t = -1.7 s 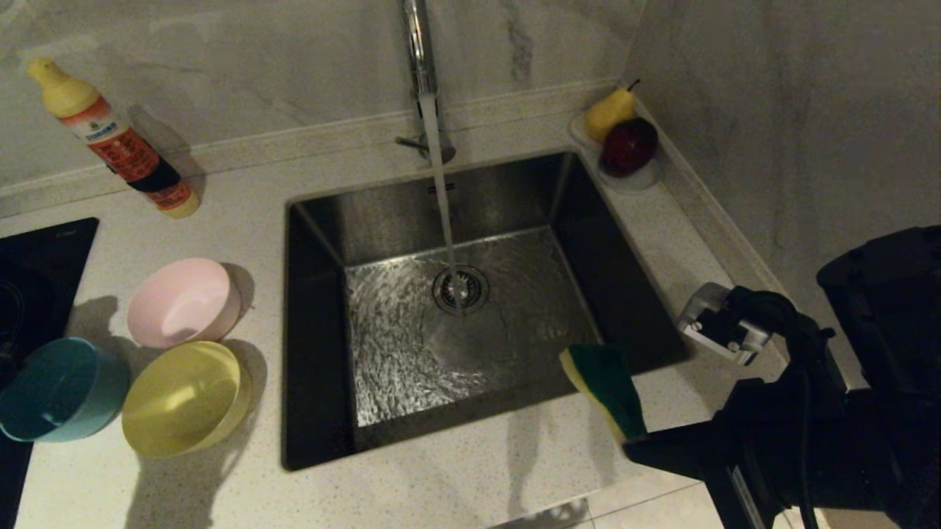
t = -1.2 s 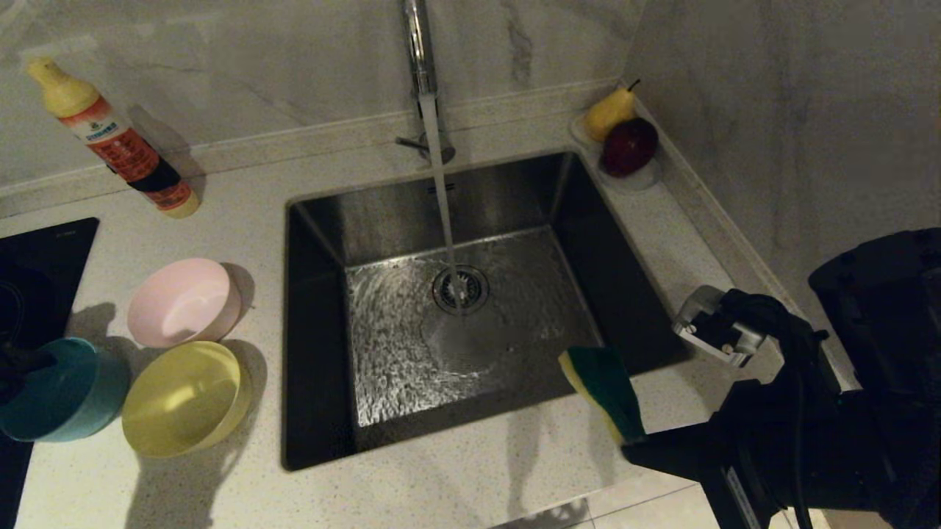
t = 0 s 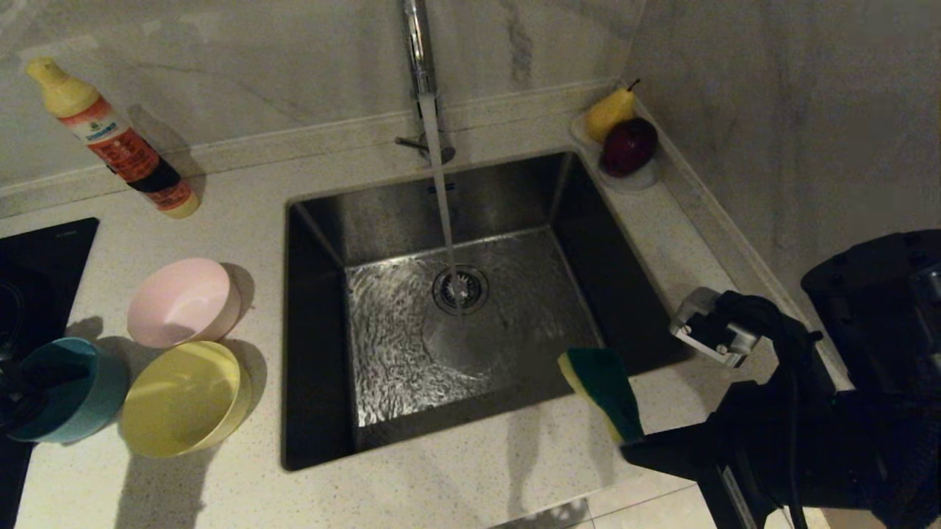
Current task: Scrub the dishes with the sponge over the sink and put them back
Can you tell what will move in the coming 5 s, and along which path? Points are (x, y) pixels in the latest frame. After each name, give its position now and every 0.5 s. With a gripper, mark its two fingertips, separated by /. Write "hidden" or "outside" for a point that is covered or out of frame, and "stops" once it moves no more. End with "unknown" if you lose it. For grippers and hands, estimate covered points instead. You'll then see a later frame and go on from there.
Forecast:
teal bowl: (65, 389) (60, 369) (66, 339) (86, 294) (107, 249) (192, 227) (346, 233) (406, 238) (426, 241) (432, 240) (416, 235)
yellow and green sponge: (603, 398) (600, 397) (599, 396) (601, 393) (603, 390) (611, 393) (618, 387) (620, 383) stops
robot's left gripper: (11, 427)/(82, 371) (32, 407)/(62, 384) outside outside (12, 252)/(15, 250) (159, 244)/(162, 242) (315, 244)/(318, 243) (366, 252)/(368, 250) (390, 251)/(392, 250) stops
robot's right gripper: (626, 457)/(627, 456) (624, 457)/(625, 456) (619, 455)/(620, 454) (618, 456)/(619, 455) (613, 445)/(614, 443) (628, 453)/(629, 452) (636, 450)/(637, 449) (637, 445)/(638, 444) stops

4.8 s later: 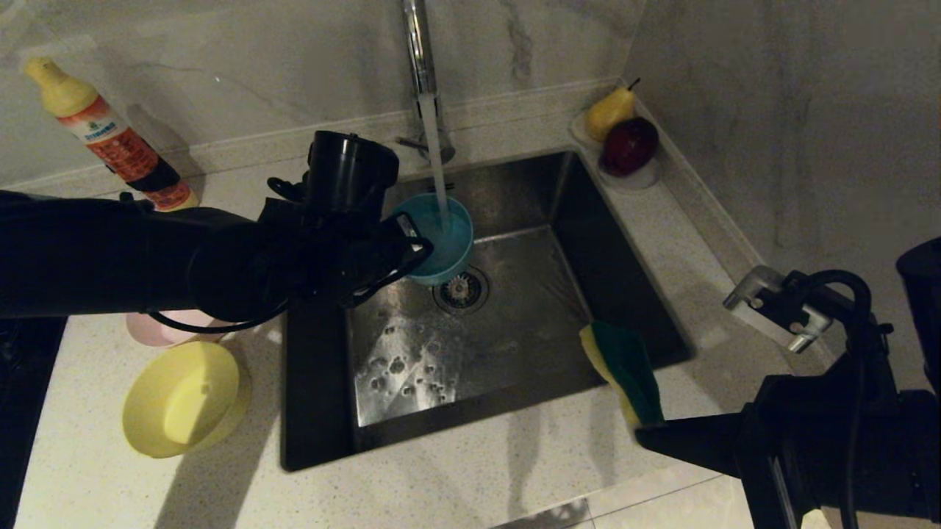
teal bowl: (431, 240) (395, 229) (355, 218) (315, 204) (283, 135) (248, 74) (206, 22) (201, 27) (212, 60) (326, 221) (384, 308)
yellow and green sponge: (625, 378) (625, 382) (624, 387) (625, 388) (626, 388) (629, 387) (629, 390) (631, 395) (631, 401) (632, 351) (621, 343)
robot's left gripper: (392, 250)/(395, 248) (382, 248)/(385, 246) (314, 225)/(317, 224) (271, 197)/(275, 196) (246, 128)/(250, 127) (193, 44)/(198, 44) outside outside (160, 20)/(165, 19) (295, 228)/(298, 228) (355, 296)/(358, 296)
robot's right gripper: (640, 442)/(641, 440) (642, 444)/(643, 443) (640, 449)/(641, 448) (640, 452)/(641, 451) (641, 452)/(643, 450) (644, 450)/(645, 449) (644, 453)/(645, 452) (642, 457)/(644, 456) (647, 463)/(648, 462) (646, 415)/(648, 414) (655, 434)/(655, 432)

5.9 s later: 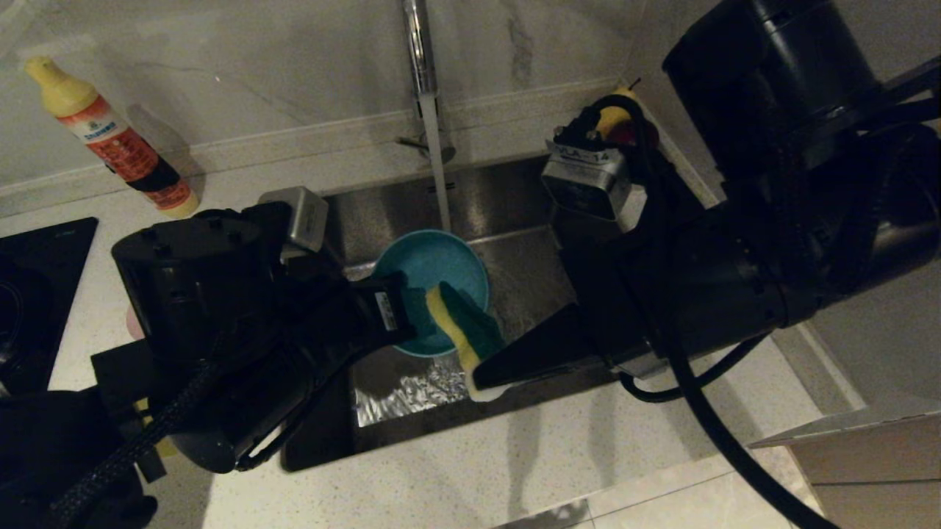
teal bowl: (429, 294) (440, 311) (446, 325) (443, 324) (448, 319) (445, 297) (442, 292) (440, 304) (443, 325) (447, 328) (448, 315)
yellow and green sponge: (466, 338) (452, 322) (461, 306) (471, 298) (465, 305) (458, 324) (455, 322) (462, 300) (469, 302) (462, 310) (456, 333)
robot's left gripper: (392, 276)/(396, 276) (404, 279)/(408, 280) (409, 292)/(412, 293) (399, 283)/(403, 284) (405, 282)/(408, 283) (400, 260)/(403, 261) (399, 258)/(402, 258) (397, 271)/(400, 271) (402, 287)/(405, 287) (406, 297)/(409, 297) (405, 277)/(408, 278)
robot's right gripper: (475, 391)/(477, 391) (447, 358)/(449, 358) (467, 336)/(468, 337) (482, 321)/(484, 322) (468, 336)/(470, 337) (456, 373)/(458, 373) (454, 374)/(456, 375) (479, 314)/(480, 314) (486, 291)/(487, 292) (461, 316)/(463, 317) (456, 372)/(457, 373)

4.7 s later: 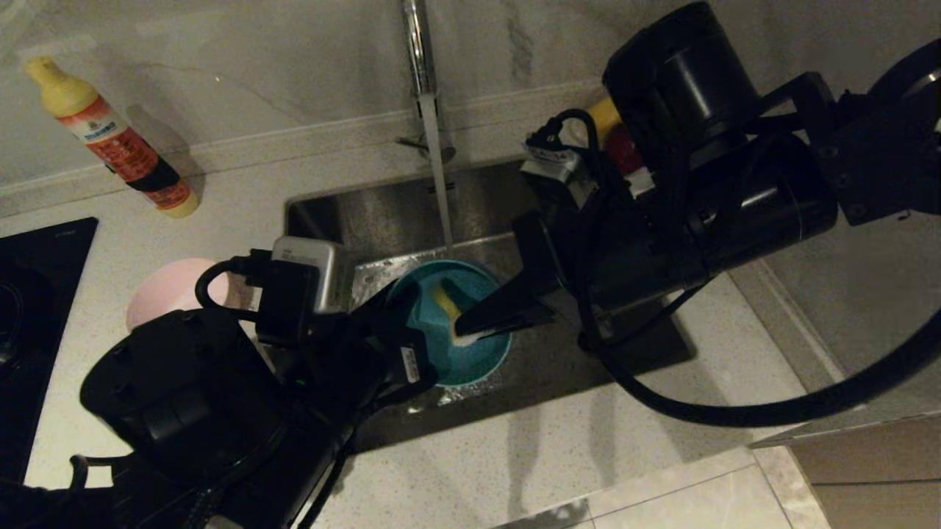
teal bowl: (448, 323) (448, 308) (446, 308) (443, 306) (436, 301) (436, 324) (435, 317) (433, 302) (427, 295) (414, 300) (401, 305)
yellow and green sponge: (456, 312) (456, 351) (452, 347) (461, 326) (470, 301) (456, 301) (450, 314) (447, 331) (465, 326) (513, 289) (561, 253)
robot's left gripper: (406, 286)/(409, 287) (405, 272)/(408, 273) (404, 274)/(408, 274) (400, 272)/(404, 272) (392, 266)/(396, 266) (395, 286)/(398, 287) (394, 287)/(397, 287) (396, 273)/(400, 273) (382, 255)/(385, 255) (369, 254)/(372, 254) (358, 275)/(361, 275)
robot's right gripper: (456, 337)/(458, 337) (455, 394)/(457, 395) (447, 401)/(449, 402) (468, 362)/(469, 362) (490, 328)/(491, 329) (481, 287)/(482, 288) (454, 303)/(455, 304) (452, 340)/(454, 341) (458, 389)/(460, 389) (472, 355)/(474, 356) (546, 280)/(547, 281)

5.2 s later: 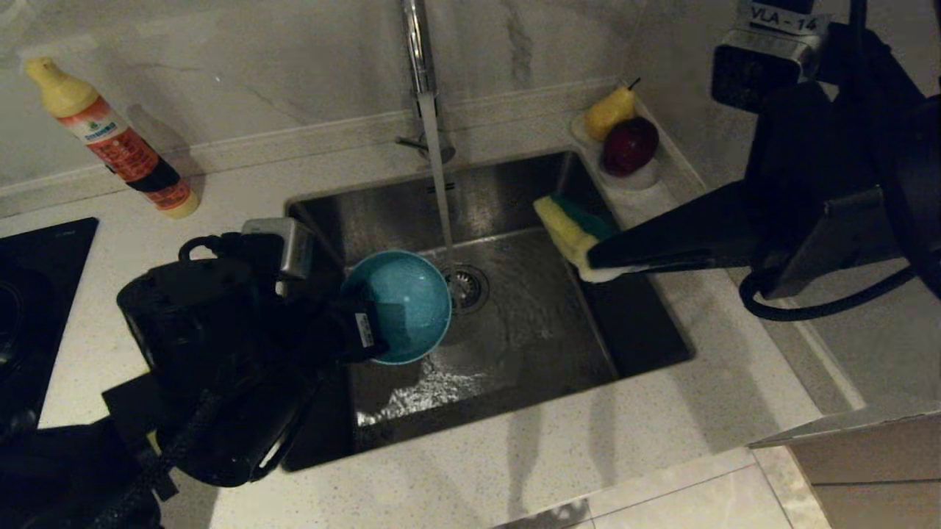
teal bowl: (396, 307) (398, 286) (416, 263) (432, 256) (432, 263) (427, 273) (393, 245) (358, 215) (325, 163) (295, 91) (253, 43)
yellow and green sponge: (581, 238) (612, 246) (632, 252) (637, 258) (638, 264) (638, 271) (639, 274) (641, 277) (638, 278) (633, 279) (630, 279)
robot's left gripper: (356, 287)/(359, 287) (354, 289)/(357, 288) (383, 268)/(385, 267) (400, 261)/(402, 260) (398, 267)/(400, 266) (392, 279)/(394, 278) (361, 263)/(363, 263) (312, 208)/(316, 208) (285, 152)/(289, 152) (240, 60)/(245, 60) outside
robot's right gripper: (590, 269)/(591, 270) (637, 285)/(637, 286) (649, 283)/(649, 284) (654, 289)/(654, 290) (654, 296)/(654, 297) (654, 304)/(655, 305) (657, 311)/(658, 312) (657, 309)/(658, 310) (656, 310)/(656, 311) (649, 310)/(650, 311) (643, 308)/(643, 309)

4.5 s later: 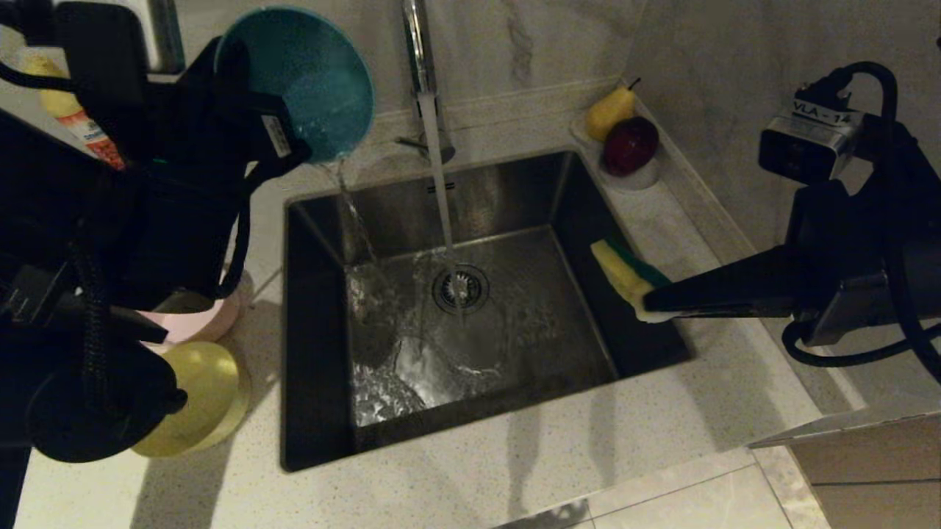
teal bowl: (293, 87) (250, 40) (215, 7) (227, 57) (239, 107) (149, 134) (23, 148) (0, 191) (0, 232) (0, 259) (0, 282)
yellow and green sponge: (632, 279) (630, 279) (630, 281) (645, 295) (660, 309) (667, 323) (670, 336) (674, 343) (677, 344) (682, 342) (687, 339)
robot's left gripper: (235, 51)/(240, 52) outside outside (204, 34)/(209, 35) (255, 143)/(259, 143) (108, 171)/(112, 170) outside outside outside outside outside
robot's right gripper: (648, 309)/(649, 310) (642, 309)/(643, 309) (643, 309)/(644, 310) (650, 323)/(651, 324) (683, 342)/(684, 342) (686, 361)/(686, 362) (684, 371)/(685, 372) (691, 383)/(691, 383) (695, 380)/(695, 381) (701, 374)/(702, 374) (702, 375)/(703, 376)

